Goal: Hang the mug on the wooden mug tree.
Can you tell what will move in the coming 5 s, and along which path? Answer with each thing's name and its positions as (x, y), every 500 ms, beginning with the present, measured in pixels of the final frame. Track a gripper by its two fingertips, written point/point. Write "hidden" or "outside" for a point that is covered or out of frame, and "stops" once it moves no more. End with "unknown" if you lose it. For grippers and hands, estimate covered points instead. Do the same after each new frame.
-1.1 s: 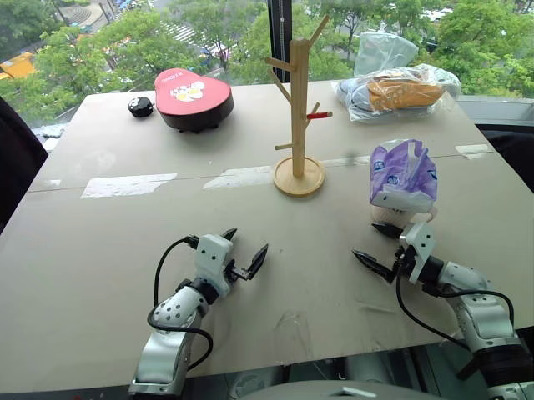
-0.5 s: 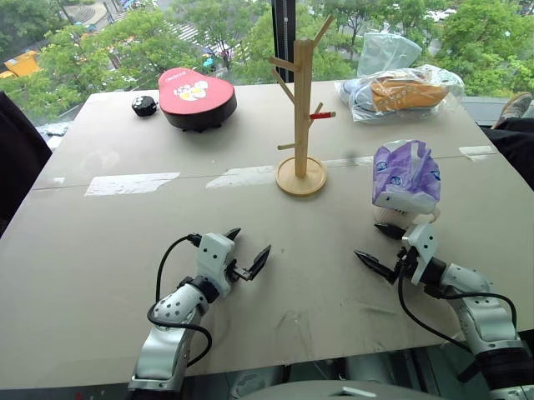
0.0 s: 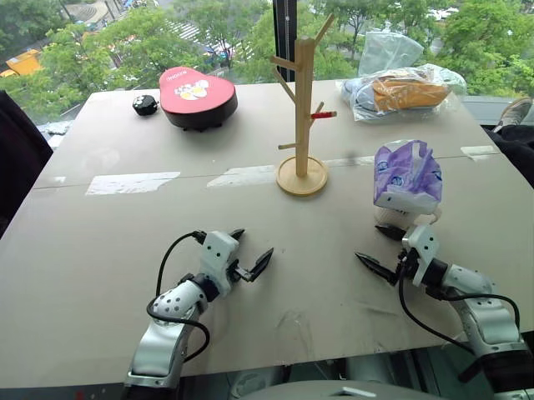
purple tissue pack: (406, 177) (400, 173) (400, 173) (400, 173) (400, 170) (506, 155) (505, 222) (500, 225) stops
pale pink mug: (405, 203) (400, 199) (400, 199) (400, 199) (400, 199) (400, 199) (400, 199) (400, 199) (389, 187) (371, 167) (347, 146)
left gripper: (244, 229)/(274, 248) (295, 204)/(319, 235) (306, 189)/(327, 226) (307, 188)/(327, 228) (307, 191)/(326, 231) (327, 190)/(344, 236) (345, 179)/(362, 226) (347, 185)/(363, 233) (326, 182)/(348, 223) (293, 175)/(324, 205) (266, 162)/(304, 179)
right gripper: (355, 252)/(375, 226) (345, 253)/(366, 217) (354, 199)/(392, 160) (365, 205)/(396, 172) (381, 191)/(391, 183) (483, 166)/(491, 161) (480, 204)/(491, 208) (414, 222)/(444, 213) (397, 200)/(417, 190) (389, 159)/(396, 149) (367, 122)/(366, 114)

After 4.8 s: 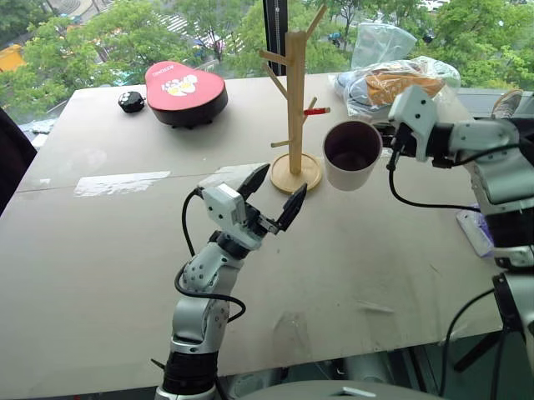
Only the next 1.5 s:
pale pink mug: (354, 154) (337, 135) (321, 134) (307, 140)
left gripper: (270, 163)/(307, 182) (260, 159)/(299, 174) (264, 161)/(302, 176) (268, 162)/(306, 177)
right gripper: (375, 132)/(374, 124) (354, 107)/(354, 100) (332, 105)/(333, 98) (326, 116)/(333, 78)

